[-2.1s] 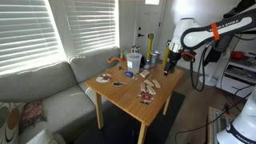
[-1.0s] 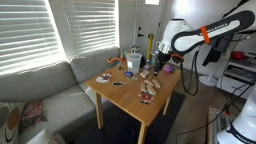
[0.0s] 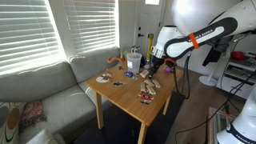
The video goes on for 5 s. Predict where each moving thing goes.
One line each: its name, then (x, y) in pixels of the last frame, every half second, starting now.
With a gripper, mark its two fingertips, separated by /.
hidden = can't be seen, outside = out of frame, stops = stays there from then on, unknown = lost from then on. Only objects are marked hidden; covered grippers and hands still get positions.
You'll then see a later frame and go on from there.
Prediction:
wooden block: (156, 84) (156, 84) (156, 84) (157, 84) (159, 84) (160, 84) stops
gripper: (155, 73)/(150, 79) (155, 75)/(150, 80) (155, 75)/(152, 81) (156, 76)/(153, 81) (159, 76)/(155, 82) (161, 77)/(158, 83) (163, 78)/(159, 83) (164, 76)/(160, 81) (165, 78)/(161, 83) (167, 81)/(164, 87) (167, 81)/(165, 87)

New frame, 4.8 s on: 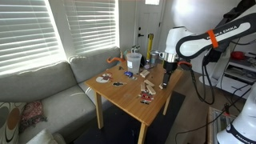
gripper: (167, 81)/(165, 87) (167, 81)/(164, 87) (167, 81)/(164, 87) (166, 81)/(163, 86) (165, 82)/(162, 87) (165, 83)/(162, 88) (165, 83)/(161, 87) (165, 83)/(161, 87) (165, 84)/(160, 88) (164, 85)/(158, 88) (162, 85)/(156, 88)

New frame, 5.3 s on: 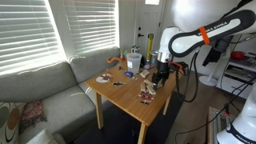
gripper: (162, 85)/(155, 88) (162, 86)/(155, 89) (163, 86)/(155, 89) (163, 86)/(155, 89) (163, 85)/(155, 88) (164, 84)/(156, 87) (164, 85)/(156, 88) (166, 85)/(156, 88) (163, 87)/(153, 90) (159, 89)/(150, 91) (157, 91)/(150, 93)

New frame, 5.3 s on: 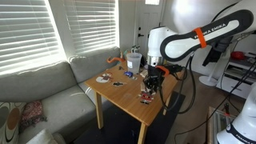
wooden block: (151, 90) (154, 86) (158, 81) (159, 80) (161, 79) (164, 80) stops
gripper: (155, 92)/(151, 93) (155, 89)/(152, 90) (162, 83)/(159, 84) (164, 82)/(161, 83) (165, 80)/(162, 81) (169, 81)/(166, 82) (168, 83)/(165, 84) (170, 82)/(164, 84) (174, 78)/(165, 81) (170, 77)/(162, 80) (168, 81)/(160, 83)

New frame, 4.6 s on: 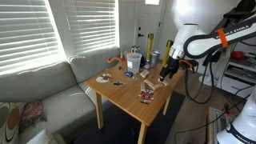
gripper: (170, 78)/(162, 81) (167, 81)/(159, 83) (166, 82)/(158, 84) (166, 83)/(159, 85) (167, 83)/(160, 85) (167, 83)/(160, 85) (166, 82)/(159, 84) (166, 83)/(159, 85) (165, 81)/(157, 83) stops

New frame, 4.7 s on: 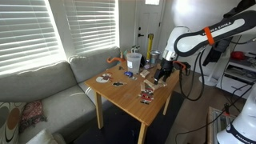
gripper: (163, 82)/(156, 84) (163, 82)/(155, 84) (162, 81)/(155, 82) (161, 76)/(152, 76) (156, 75)/(143, 75) (152, 81)/(140, 81) (149, 84)/(138, 84) (148, 85)/(136, 85) (147, 86)/(138, 86) (144, 87)/(139, 87) (143, 84)/(140, 84)

